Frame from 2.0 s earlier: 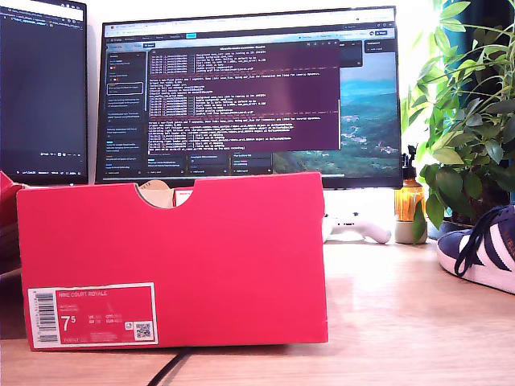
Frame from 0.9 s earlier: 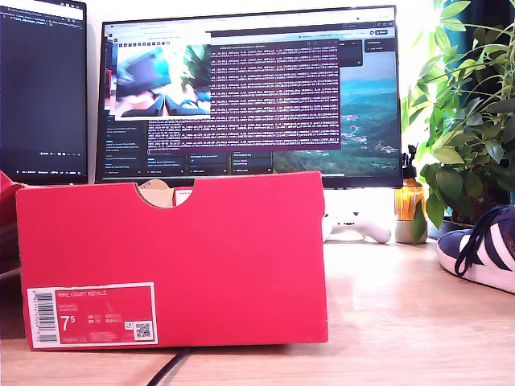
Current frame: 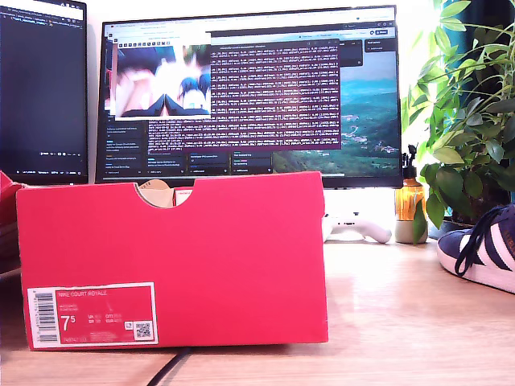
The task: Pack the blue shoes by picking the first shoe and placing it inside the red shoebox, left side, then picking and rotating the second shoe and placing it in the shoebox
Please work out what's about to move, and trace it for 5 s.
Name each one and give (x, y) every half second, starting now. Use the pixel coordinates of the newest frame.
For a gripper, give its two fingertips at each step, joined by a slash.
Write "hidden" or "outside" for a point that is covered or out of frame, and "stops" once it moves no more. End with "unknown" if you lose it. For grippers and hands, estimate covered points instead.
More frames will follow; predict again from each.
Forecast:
blue sneaker with white stripes: (489, 250) (489, 250) (489, 250) (489, 250) (489, 250) (489, 250) (493, 250) (496, 253) (484, 225) (447, 147) (295, 69)
right gripper: outside outside (502, 169)/(507, 169) outside outside outside outside (505, 248)/(513, 248) (481, 222)/(490, 222) (415, 151)/(426, 150) (256, 48)/(267, 53)

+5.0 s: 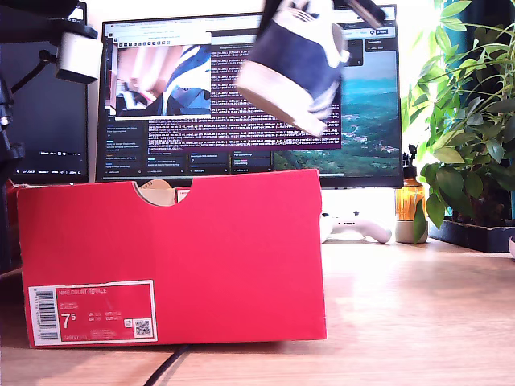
blue sneaker with white stripes: (295, 69) (237, 134) (194, 155) (183, 214) (174, 220) (161, 236) (155, 242) (149, 247) (143, 252) stops
left gripper: (8, 270)/(14, 262) (15, 267)/(21, 260) (16, 267)/(22, 260) (16, 267)/(22, 260) (16, 265)/(22, 258) (17, 261)/(23, 255) stops
right gripper: (256, 48)/(267, 53) (201, 114)/(212, 119) (148, 133)/(160, 139) (140, 193)/(152, 198) (131, 190)/(143, 195) (119, 187)/(153, 193) (184, 174)/(215, 179) (248, 161)/(277, 165) (313, 148)/(340, 151) (361, 153)/(393, 154) (400, 152)/(441, 152)

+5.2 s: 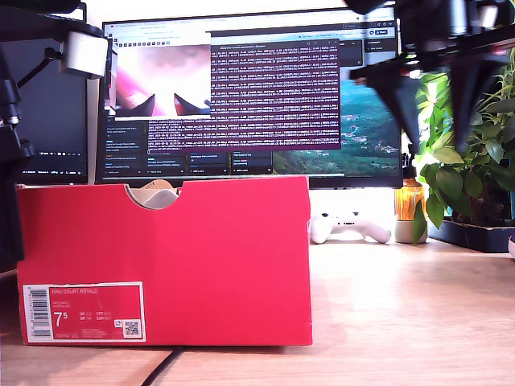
blue sneaker with white stripes: (513, 247) (513, 247) (513, 247) (513, 247) (513, 247) (513, 247) (512, 247) (511, 247) (507, 248) (503, 243) (488, 186)
right gripper: (416, 151)/(459, 151) (456, 143)/(497, 138) outside outside outside outside outside outside outside outside outside

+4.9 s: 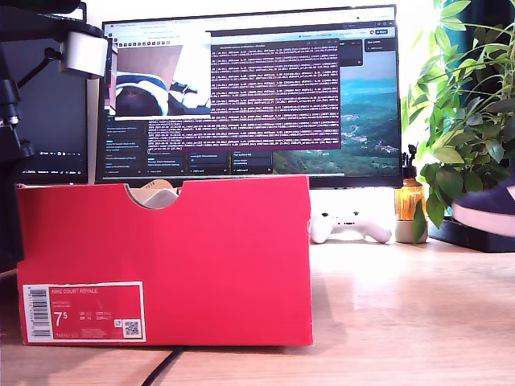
blue sneaker with white stripes: (492, 209) (468, 93) (452, 32) (441, 8) (379, 17) (340, 45) (311, 77) (282, 109) (269, 119) (256, 129) (244, 140)
right gripper: outside outside outside outside outside outside outside (282, 87)/(287, 89) (273, 103)/(278, 105) (263, 119)/(269, 121) (254, 135)/(260, 138)

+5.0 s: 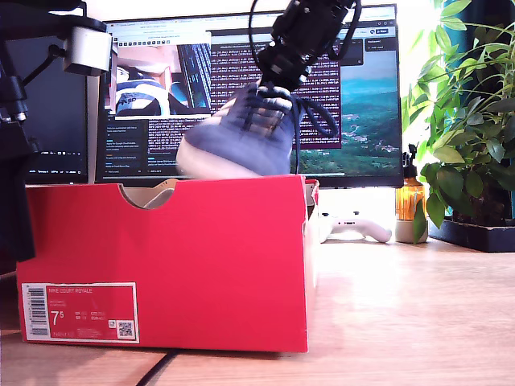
blue sneaker with white stripes: (244, 140) (268, 167) (271, 175) (260, 197) (254, 211) (257, 217) (251, 231) (248, 243) (245, 254) stops
left gripper: (28, 259)/(33, 253) (31, 258)/(35, 252) (33, 257)/(38, 251) (37, 256)/(42, 249) (39, 255)/(43, 249) (39, 255)/(43, 249) (38, 255)/(43, 249) (37, 256)/(42, 249) (38, 255)/(42, 249) (40, 255)/(44, 249) outside
right gripper: (254, 135)/(260, 138) (283, 154)/(289, 156) (286, 162)/(292, 163) (277, 184)/(283, 186) (274, 196)/(280, 198) (280, 202)/(285, 204) (271, 214)/(277, 216) (267, 221)/(275, 222) (262, 199)/(275, 194) (266, 142)/(273, 139) (270, 134)/(274, 134)

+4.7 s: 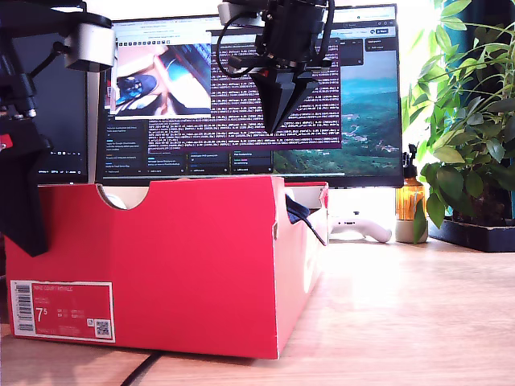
left gripper: (40, 255)/(45, 249) outside outside (28, 76)/(33, 71) (47, 46)/(51, 41) (74, 49)/(77, 44) (59, 88)/(62, 83) (34, 123)/(38, 117) outside outside outside
right gripper: (268, 133)/(273, 133) (271, 135)/(275, 135) (282, 132)/(286, 132) (303, 117)/(307, 117) (358, 88)/(363, 88) (396, 87)/(400, 87) (438, 112)/(442, 112) (483, 101)/(488, 101) (492, 98)/(497, 98) outside outside

